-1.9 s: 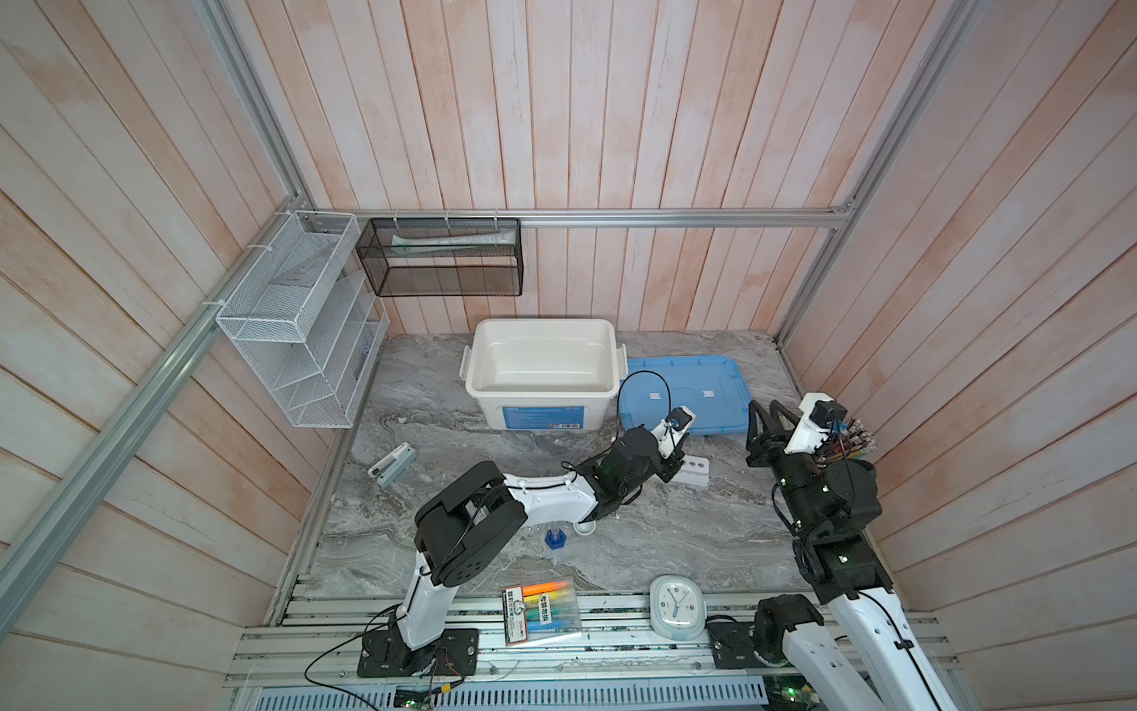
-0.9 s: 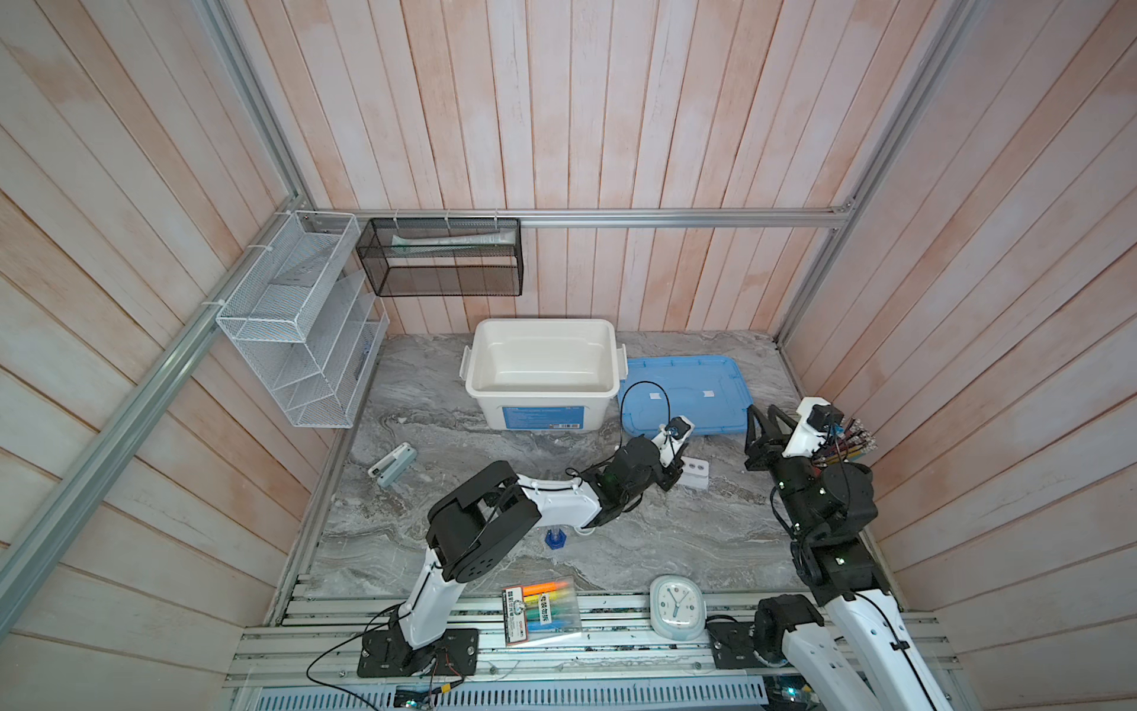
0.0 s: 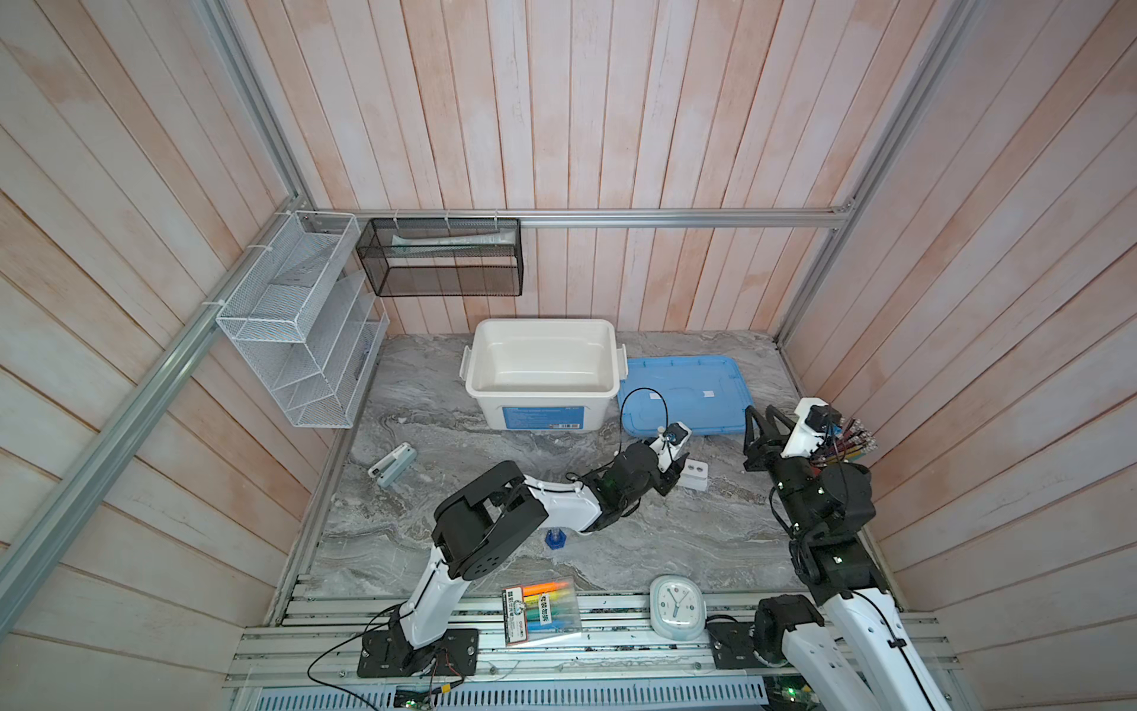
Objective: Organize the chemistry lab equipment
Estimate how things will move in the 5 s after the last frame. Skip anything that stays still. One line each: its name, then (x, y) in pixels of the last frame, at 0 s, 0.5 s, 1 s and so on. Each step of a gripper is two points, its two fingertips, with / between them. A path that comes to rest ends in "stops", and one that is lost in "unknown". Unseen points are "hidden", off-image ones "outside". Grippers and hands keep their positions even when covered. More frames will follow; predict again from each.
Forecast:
robot's left gripper: (672, 440)/(687, 453) (669, 439)/(688, 456) (671, 431)/(691, 449) (662, 391)/(686, 411) (472, 345)/(501, 349) (417, 364)/(447, 364) (421, 379)/(449, 378) (429, 381)/(456, 380) stops
robot's right gripper: (750, 407)/(768, 407) (750, 407)/(768, 408) (749, 407)/(767, 408) (742, 394)/(760, 394) (666, 412)/(683, 402) (605, 478)/(617, 464) (578, 519)/(588, 504) (561, 530)/(569, 515) (549, 524)/(555, 511) (546, 522)/(550, 515) (551, 510)/(554, 504)

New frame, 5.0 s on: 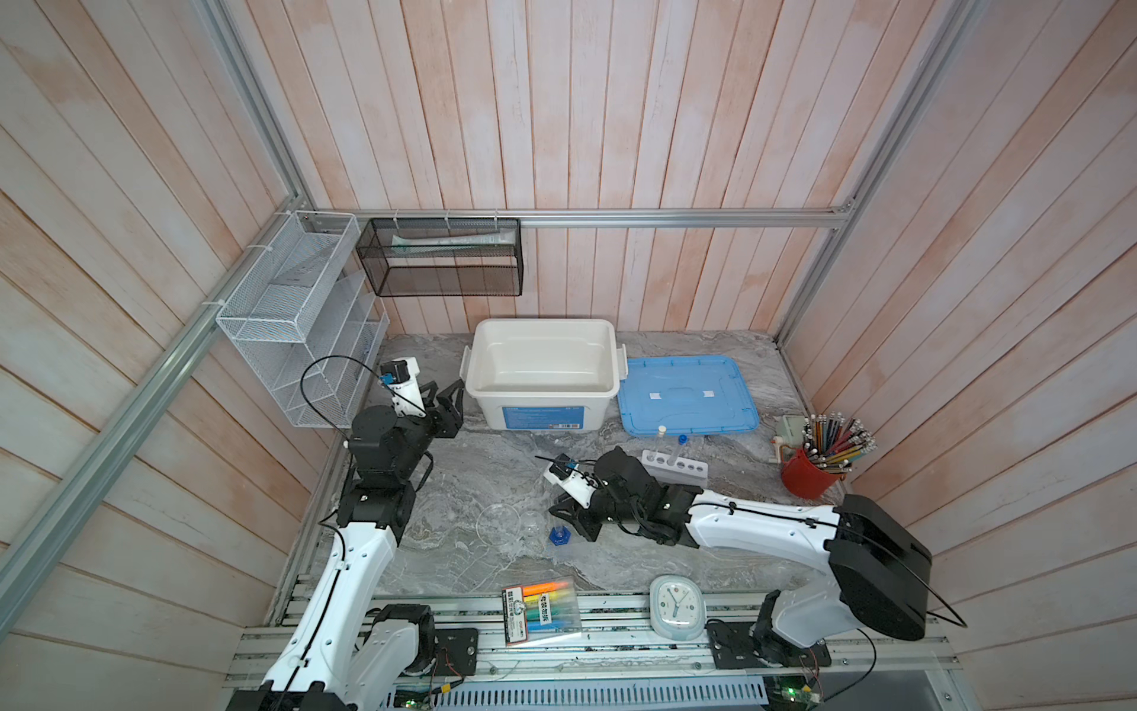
graduated cylinder with blue base: (558, 526) (554, 418) (529, 341) (512, 352) (508, 368) (506, 370) (505, 377) stops
robot's right gripper: (551, 510)/(554, 504) (556, 406)/(560, 400) (526, 330)/(530, 326) (507, 342)/(510, 337) (504, 358)/(507, 354) (502, 359)/(505, 355) (500, 373)/(503, 368) (499, 371)/(502, 366) (499, 372)/(503, 365) (499, 374)/(505, 364) (511, 336)/(520, 322)

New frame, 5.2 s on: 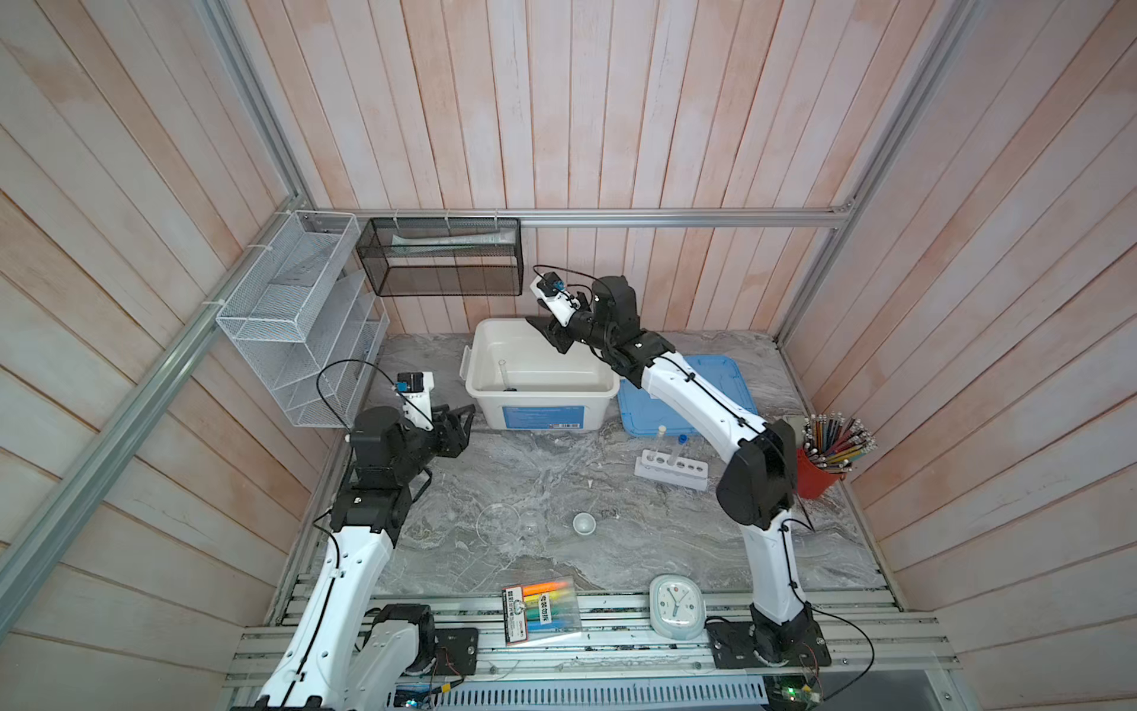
small clear glass beaker: (529, 524) (529, 524) (529, 524) (529, 524) (529, 524) (529, 524) (529, 524) (531, 521) (551, 455) (570, 370) (549, 357)
robot's left gripper: (449, 407)/(473, 408) (474, 433)/(497, 441) (505, 467)/(522, 479) (516, 495)/(528, 508) (520, 504)/(530, 519) (525, 509)/(531, 519) (525, 513)/(528, 518) (529, 508)/(529, 509) (554, 428)/(554, 428) (567, 349)/(568, 349) (545, 342)/(545, 342)
robot's right gripper: (526, 319)/(537, 304) (617, 366)/(632, 354) (652, 380)/(669, 371) (658, 381)/(675, 372) (657, 382)/(674, 374) (660, 388)/(676, 380) (662, 389)/(678, 381) (663, 389)/(679, 383) (665, 390)/(681, 383) (664, 393)/(679, 387) (658, 397)/(672, 391)

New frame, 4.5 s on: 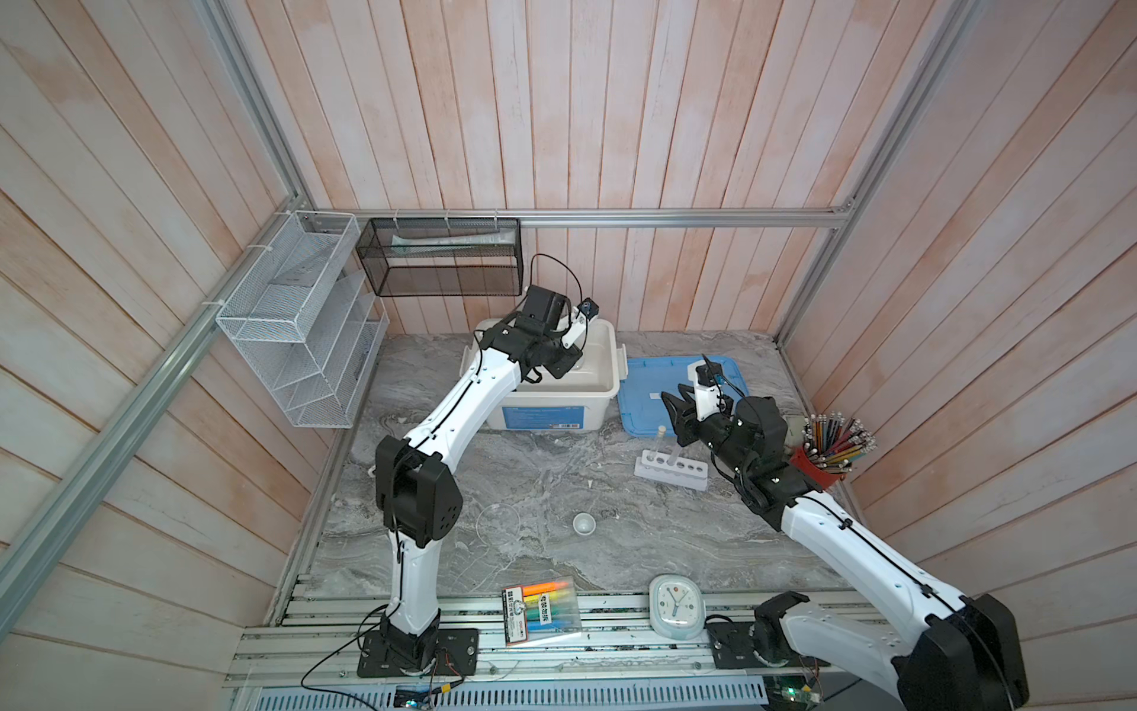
small clear glass beaker: (570, 370) (549, 357) (551, 377) (561, 382) hidden hidden hidden hidden hidden hidden hidden
robot's left gripper: (567, 349)/(568, 349) (545, 342)/(545, 342) (546, 366)/(547, 367) (561, 377)/(561, 377) (579, 387)/(580, 387) (582, 389)/(582, 389) (580, 393)/(581, 394) (575, 384)/(583, 395) (572, 353)/(582, 366) (550, 341)/(563, 355) (548, 459)/(559, 473)

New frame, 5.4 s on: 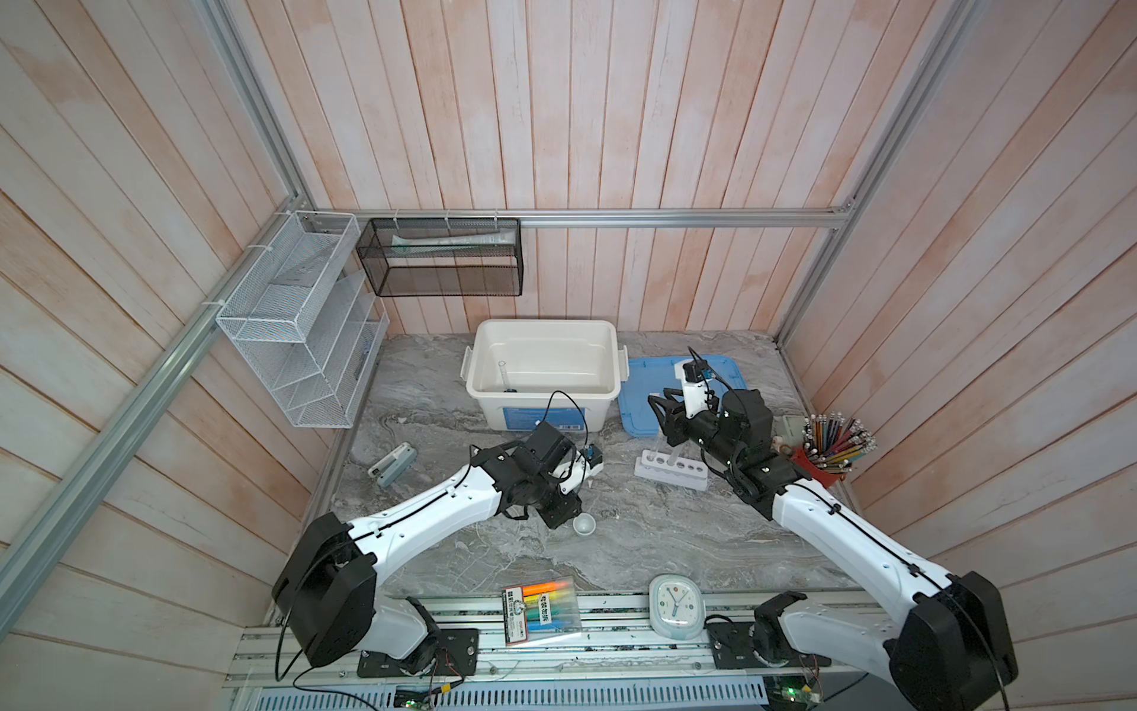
small round white dish: (585, 524) (585, 524) (585, 524) (584, 525) (583, 526) (572, 480) (535, 386) (538, 371) (542, 381) (547, 390) hidden
robot's left gripper: (569, 499)/(579, 513) (576, 512)/(586, 523) (576, 514)/(586, 525) (577, 520)/(583, 527) (579, 523)/(581, 525) (564, 475)/(567, 477) (523, 374)/(525, 377) (525, 357)/(527, 360) (532, 373)/(534, 375) (539, 389)/(540, 391) (553, 396)/(554, 398)
robot's right gripper: (650, 398)/(664, 392) (650, 398)/(664, 392) (648, 399)/(662, 393) (647, 399)/(661, 393) (646, 400)/(660, 394) (646, 402)/(659, 395) (643, 404)/(656, 398) (639, 409)/(652, 402) (634, 413)/(646, 407) stops

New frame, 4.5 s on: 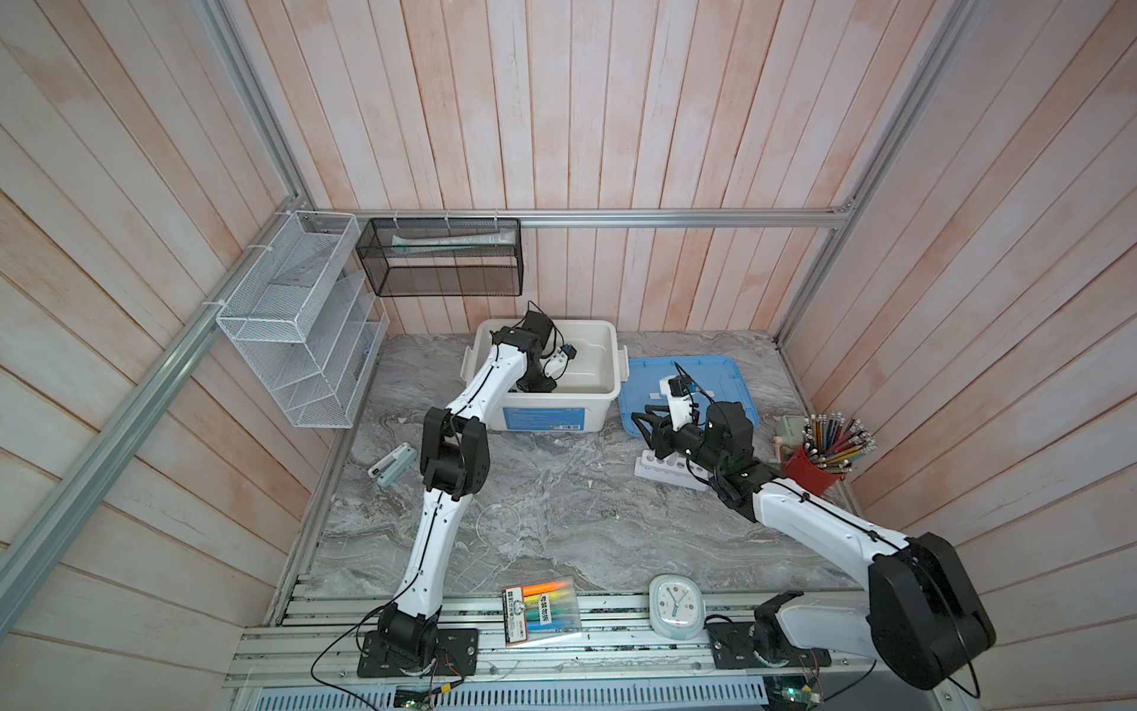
robot's left gripper: (539, 390)/(541, 392) (554, 396)/(556, 398) (565, 400)/(566, 402) (573, 407)/(574, 409) (576, 406)/(578, 408) (574, 402)/(578, 408) (572, 388)/(580, 400) (562, 343)/(574, 360) (496, 374)/(516, 389) (496, 491)/(509, 508) (486, 490)/(498, 503)

